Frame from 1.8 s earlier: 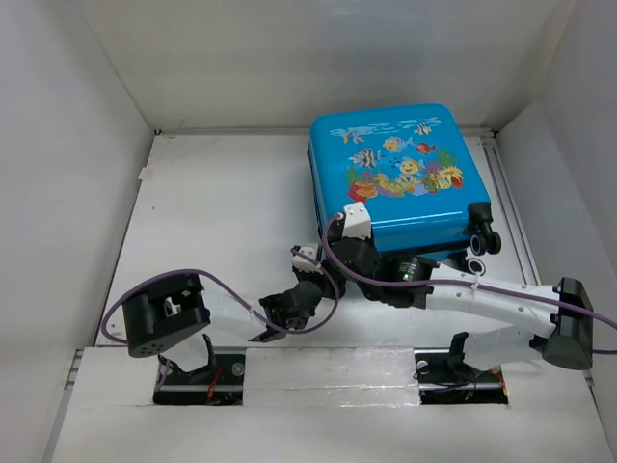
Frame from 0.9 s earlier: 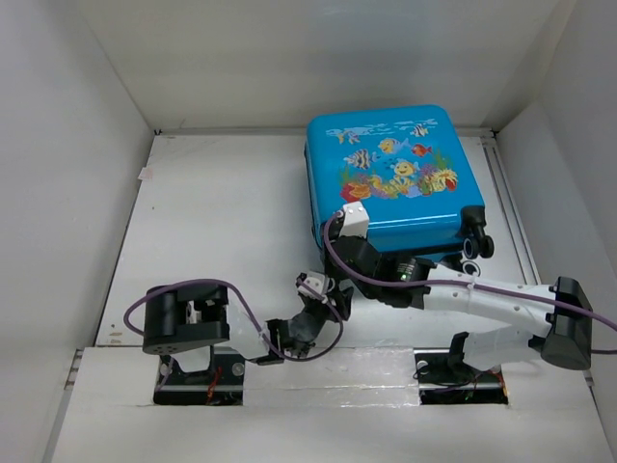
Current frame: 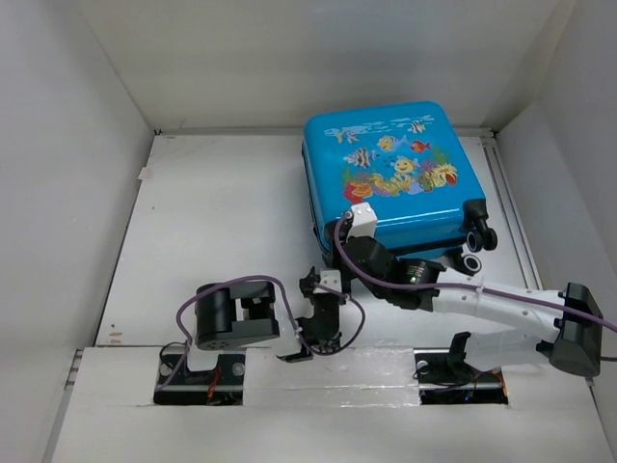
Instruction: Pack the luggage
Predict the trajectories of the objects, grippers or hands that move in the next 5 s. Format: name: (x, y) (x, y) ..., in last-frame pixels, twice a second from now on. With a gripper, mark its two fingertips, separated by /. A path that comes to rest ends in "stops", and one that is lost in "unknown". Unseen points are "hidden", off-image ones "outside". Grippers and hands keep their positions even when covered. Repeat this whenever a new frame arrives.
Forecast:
blue suitcase with fish pictures: (393, 185) (396, 184) (398, 188) (399, 195) (396, 195) (395, 194) (350, 212) (351, 194) (353, 189) stops
robot's left gripper: (316, 266)/(339, 265) (335, 262)/(338, 263) (284, 258)/(287, 258) (263, 192)/(290, 178) (275, 174)/(295, 159) (312, 219)/(331, 214) (339, 265)/(357, 268) (337, 248)/(359, 248) (316, 242)/(338, 241) (311, 249)/(331, 249) (315, 251)/(335, 252)
robot's right gripper: (326, 257)/(344, 251) (334, 256)/(352, 252) (347, 270)/(364, 266) (378, 264)/(406, 262) (461, 149)/(461, 149) (449, 133)/(464, 139) (377, 139)/(393, 137) (360, 113)/(378, 110) (382, 263)/(382, 263) (392, 262)/(400, 262) (396, 264)/(409, 268)

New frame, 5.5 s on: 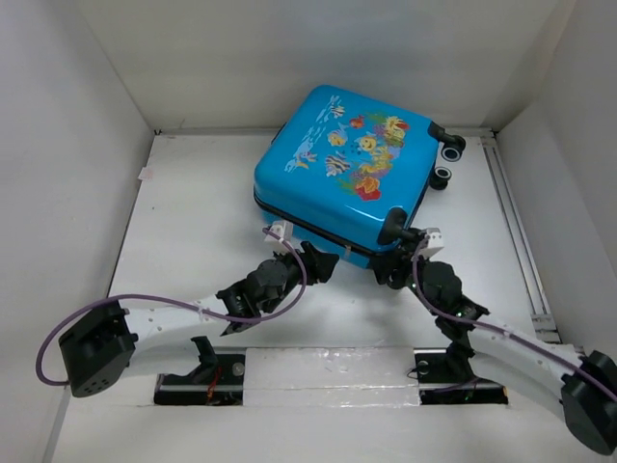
blue suitcase with fish pictures: (348, 178) (344, 174) (344, 173) (343, 173) (343, 173) (343, 173) (343, 173) (342, 172) (348, 174) (357, 172) (386, 176)
robot's left gripper: (318, 253)/(336, 254) (306, 249)/(323, 248) (313, 244)/(330, 242) (314, 246)/(331, 244) (317, 247)/(333, 246) (318, 248)/(334, 247) (321, 247)/(337, 246) (324, 245)/(339, 244) (330, 237)/(339, 237) (326, 229)/(329, 229) (320, 229)/(322, 229)
robot's right gripper: (370, 260)/(388, 258) (372, 259)/(388, 255) (389, 244)/(398, 242) (382, 248)/(391, 244) (381, 254)/(389, 250) (378, 257)/(387, 254) (375, 255)/(383, 253) (371, 250)/(374, 249) (369, 260)/(371, 259) (352, 266)/(353, 265) (323, 284)/(323, 283)

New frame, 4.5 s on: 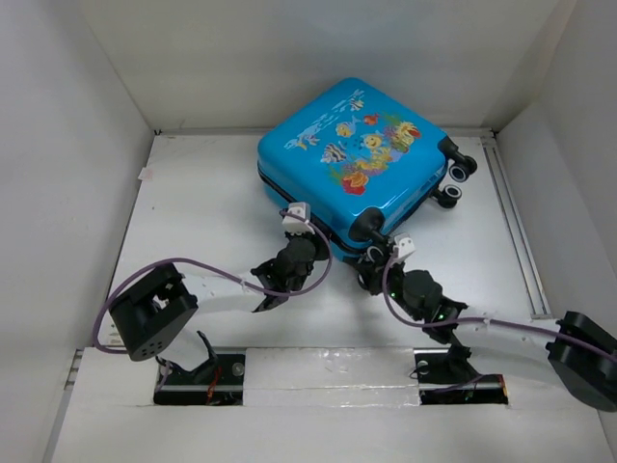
blue suitcase with fish pictures: (356, 172) (385, 176) stops
robot's left gripper: (327, 230)/(330, 230) (320, 228)/(323, 227) (310, 249)/(321, 249) (326, 277)/(337, 280) (332, 268)/(345, 272) (334, 258)/(349, 261) (336, 250)/(348, 252) (343, 251)/(347, 252) (337, 252)/(341, 252) (322, 247)/(325, 248) (304, 228)/(308, 227)
robot's right gripper: (354, 265)/(356, 265) (326, 282)/(326, 281) (312, 296)/(326, 278) (337, 255)/(369, 245) (342, 244)/(366, 239) (342, 243)/(360, 238) (339, 247)/(357, 241) (337, 248)/(354, 242) (340, 247)/(356, 242) (345, 250)/(361, 245) (336, 250)/(352, 245)

